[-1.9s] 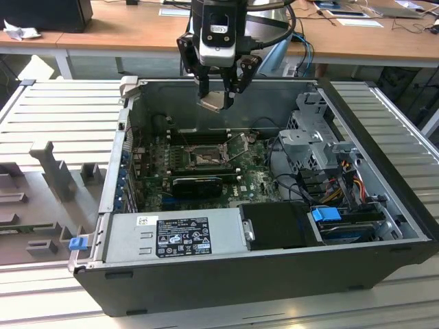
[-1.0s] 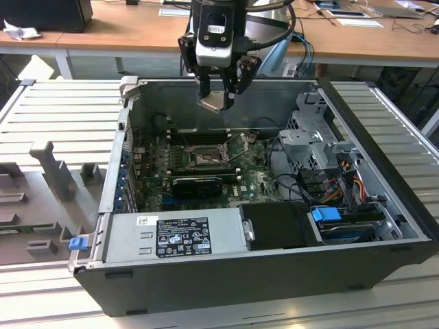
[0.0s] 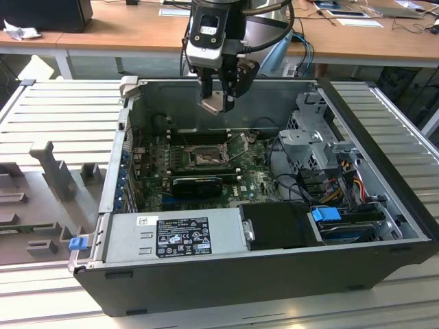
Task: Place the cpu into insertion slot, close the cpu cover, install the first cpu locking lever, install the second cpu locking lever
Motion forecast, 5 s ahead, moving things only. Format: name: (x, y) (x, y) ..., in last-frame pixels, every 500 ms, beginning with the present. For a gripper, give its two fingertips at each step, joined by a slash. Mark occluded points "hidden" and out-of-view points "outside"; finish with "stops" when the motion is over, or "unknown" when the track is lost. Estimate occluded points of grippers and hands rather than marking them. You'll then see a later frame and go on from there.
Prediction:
square silver CPU: (214, 103) (214, 103) (214, 104) (214, 105) (215, 105) (215, 107) (215, 108) (215, 110) (215, 112) stops
gripper: (227, 111)/(209, 100) (226, 112)/(209, 101) (226, 112)/(209, 101) (226, 113)/(211, 101) (226, 114)/(211, 102) (226, 116)/(211, 104) (226, 117)/(211, 104) (225, 118)/(212, 105) (225, 121)/(213, 107) stops

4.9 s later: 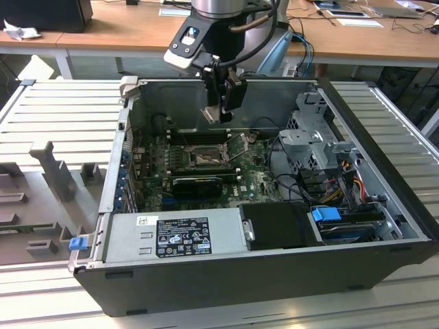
square silver CPU: (215, 113) (215, 114) (215, 115) (215, 116) (215, 117) (216, 120) (216, 123) (216, 128) (215, 131) (215, 133) (215, 135)
gripper: (224, 122)/(214, 108) (224, 123)/(215, 109) (223, 124)/(215, 110) (223, 125)/(216, 111) (223, 126)/(217, 112) (222, 128)/(217, 113) (221, 132)/(217, 118) (221, 136)/(217, 121) (220, 140)/(216, 125) stops

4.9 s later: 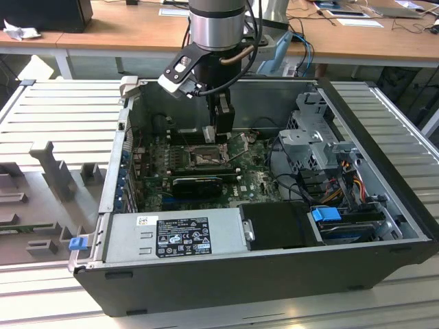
square silver CPU: (215, 134) (215, 135) (215, 137) (215, 138) (214, 141) (214, 144) (214, 145) (214, 147) stops
gripper: (220, 143)/(216, 128) (220, 144)/(216, 130) (220, 146)/(216, 131) (220, 147)/(216, 132) (219, 150)/(216, 136) (219, 153)/(216, 138) (218, 154)/(216, 139) (218, 156)/(216, 141) (218, 156)/(215, 141) stops

